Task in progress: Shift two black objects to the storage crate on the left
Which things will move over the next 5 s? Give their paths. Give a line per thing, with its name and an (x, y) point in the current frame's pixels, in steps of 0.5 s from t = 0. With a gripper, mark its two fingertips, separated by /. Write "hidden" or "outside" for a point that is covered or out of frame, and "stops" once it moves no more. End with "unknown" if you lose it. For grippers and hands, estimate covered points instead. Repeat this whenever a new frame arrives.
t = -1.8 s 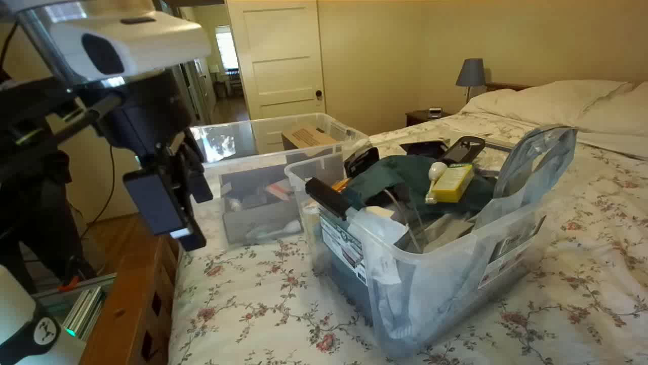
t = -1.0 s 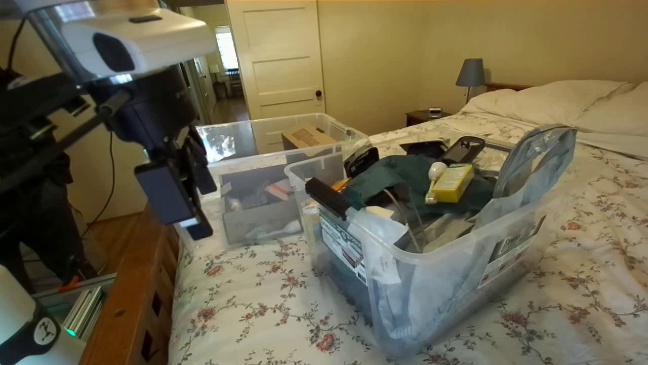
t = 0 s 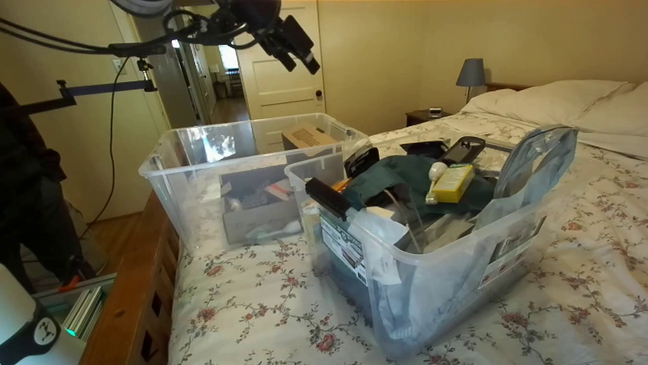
gripper: (316, 71)/(295, 69) (366, 94)/(339, 99) (355, 125)/(326, 132) (341, 145)/(313, 154) (368, 151)/(341, 157) (361, 154)/(332, 160) (350, 171)/(326, 175) (360, 178)/(339, 181) (370, 195)/(353, 197) (369, 195)/(363, 195) (389, 133)/(388, 133)

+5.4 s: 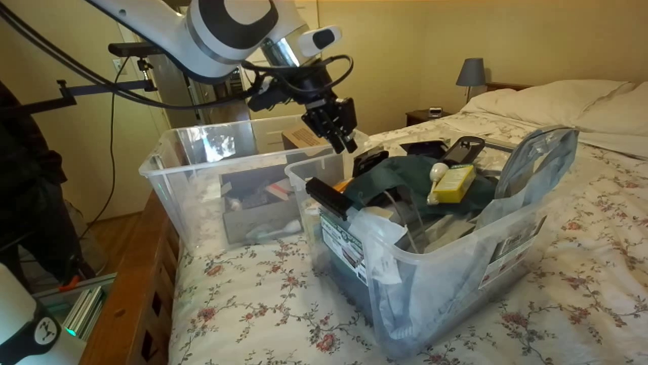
black item in plastic packaging: (370, 163) (370, 163) (370, 164) (372, 166) (371, 169) (371, 168) (364, 156) (333, 124) (302, 92) (260, 88) (215, 88)
gripper: (354, 150)/(343, 151) (341, 172)/(318, 171) (367, 172)/(343, 170) (380, 175)/(360, 175) (375, 188)/(359, 188) (367, 195)/(362, 194) (371, 175)/(371, 175) (374, 116)/(374, 116) (307, 113)/(307, 113) (245, 97)/(245, 97) (224, 101)/(224, 101)

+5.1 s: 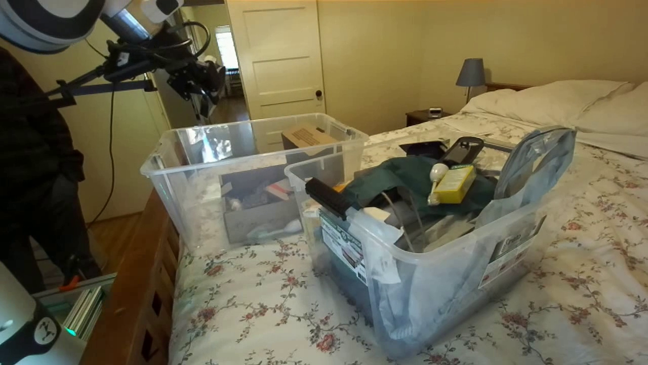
black item in plastic packaging: (210, 88) (223, 115) (237, 142) (247, 166) (251, 183) (253, 195) stops
gripper: (218, 103)/(218, 103) (226, 123)/(226, 123) (252, 144)/(252, 144) (262, 163)/(257, 164) (271, 135)/(252, 140) (313, 80)/(284, 90) (376, 61)/(343, 81) (372, 99)/(341, 112) (367, 152)/(346, 155) (365, 170)/(343, 171) (380, 180)/(360, 179)

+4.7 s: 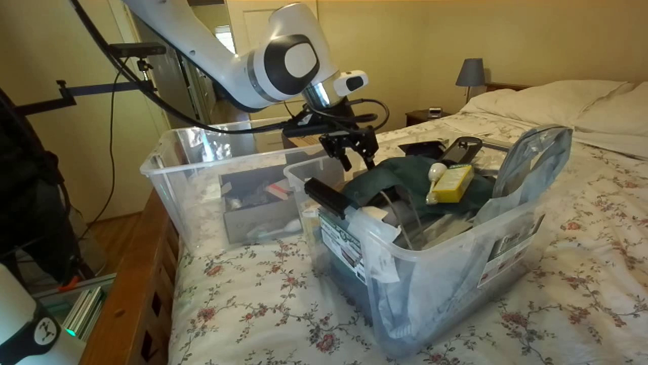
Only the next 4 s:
black tube with red and white stripes: hidden hidden hidden (352, 115) (296, 99) (253, 120) (252, 160) (257, 176) hidden
gripper: (371, 170)/(349, 170) (382, 186)/(362, 185) (378, 193)/(368, 192) (383, 136)/(372, 138) (318, 73)/(308, 76) (256, 107)/(246, 109) (261, 158)/(250, 159) (275, 164)/(259, 168) (291, 129)/(264, 133)

